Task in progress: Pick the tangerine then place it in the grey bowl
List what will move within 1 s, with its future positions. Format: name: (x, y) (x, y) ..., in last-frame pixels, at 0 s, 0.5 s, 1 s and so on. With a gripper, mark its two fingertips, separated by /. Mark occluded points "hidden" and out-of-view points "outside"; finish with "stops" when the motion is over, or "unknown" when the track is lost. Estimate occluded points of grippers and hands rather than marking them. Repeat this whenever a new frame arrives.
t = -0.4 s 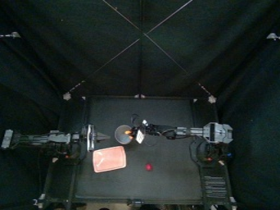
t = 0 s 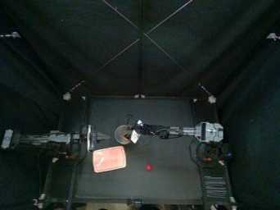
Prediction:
right gripper: (123, 136)/(127, 128) (125, 137)/(128, 127) (138, 140)/(140, 131)

